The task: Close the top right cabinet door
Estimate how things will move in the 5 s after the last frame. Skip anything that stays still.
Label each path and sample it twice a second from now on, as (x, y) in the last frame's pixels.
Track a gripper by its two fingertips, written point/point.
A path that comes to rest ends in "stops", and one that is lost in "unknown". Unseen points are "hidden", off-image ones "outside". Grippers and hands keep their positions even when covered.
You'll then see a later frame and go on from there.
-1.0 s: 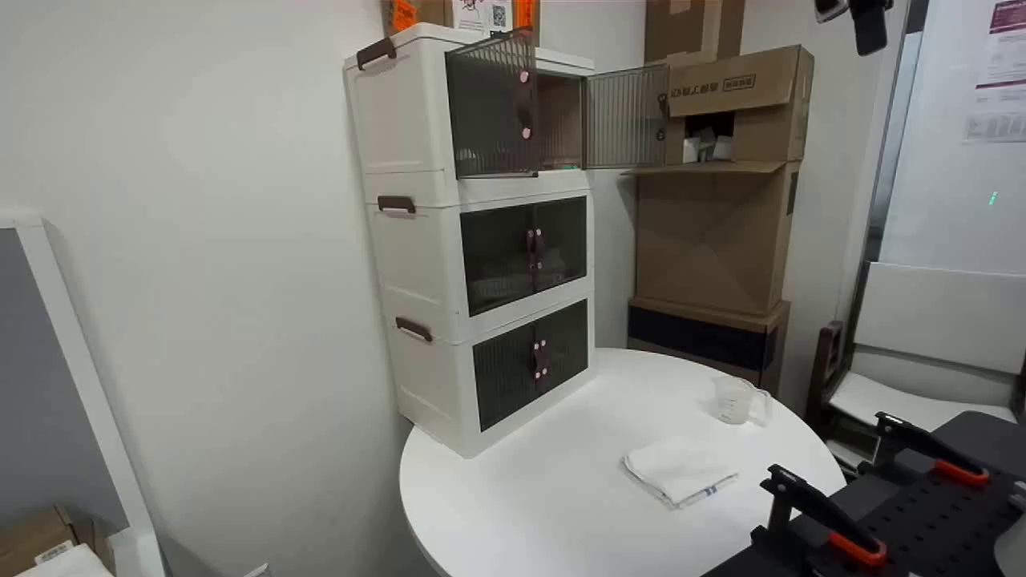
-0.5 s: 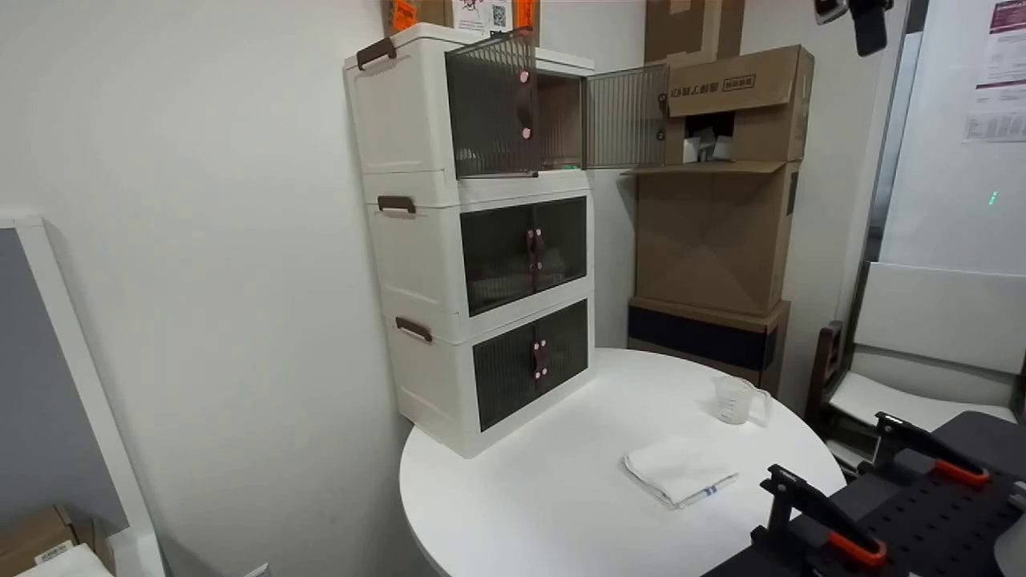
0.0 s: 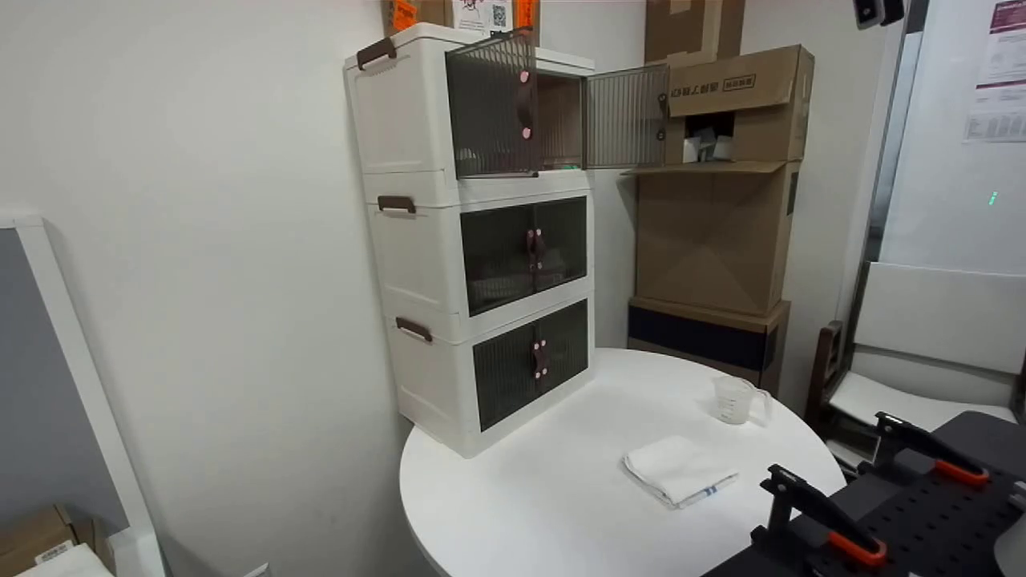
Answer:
tinted ribbed cabinet door: (627, 119) (627, 119) (627, 119) (627, 119) (626, 118) (624, 117) (610, 117) (592, 117) stops
gripper: (891, 21)/(871, 27) outside (770, 3)/(775, 9) (720, 51)/(721, 55) (689, 63)/(689, 68) (652, 71)/(654, 75) (623, 89)/(627, 90) (596, 78)/(606, 78) (591, 78)/(597, 81) (610, 93)/(628, 88) (644, 76)/(663, 73)

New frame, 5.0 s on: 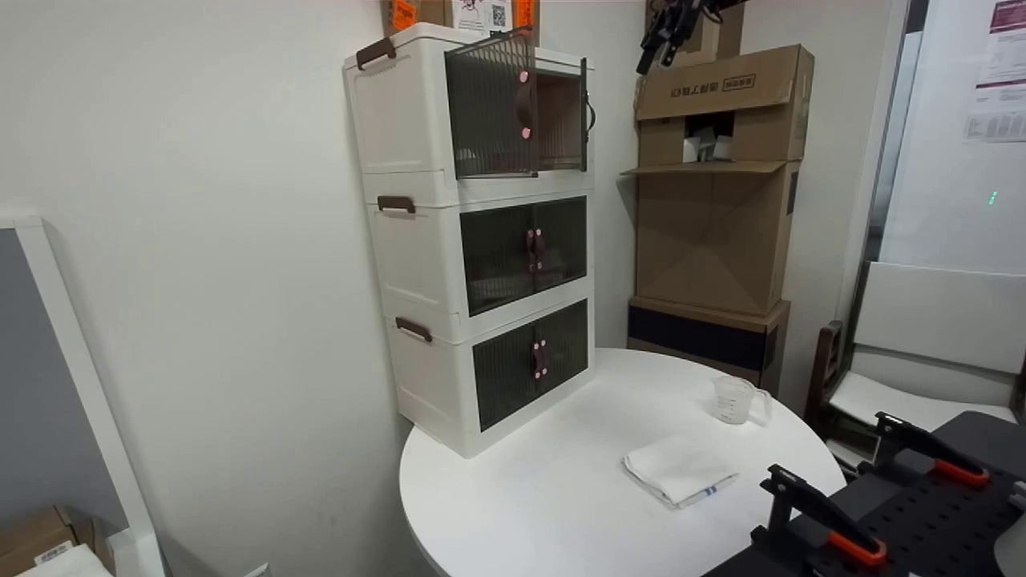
tinted ribbed cabinet door: (585, 117) (585, 117) (585, 117) (585, 117) (585, 117) (585, 117) (581, 118) (565, 121) (556, 122) stops
gripper: (644, 76)/(663, 73) (648, 80)/(652, 86) (623, 106)/(619, 113) (643, 108)/(639, 118) (643, 103)/(636, 116) (627, 95)/(616, 108) (602, 103)/(589, 115) (573, 113)/(561, 123) (569, 117)/(556, 124) (598, 126)/(583, 127) (641, 139)/(615, 142)

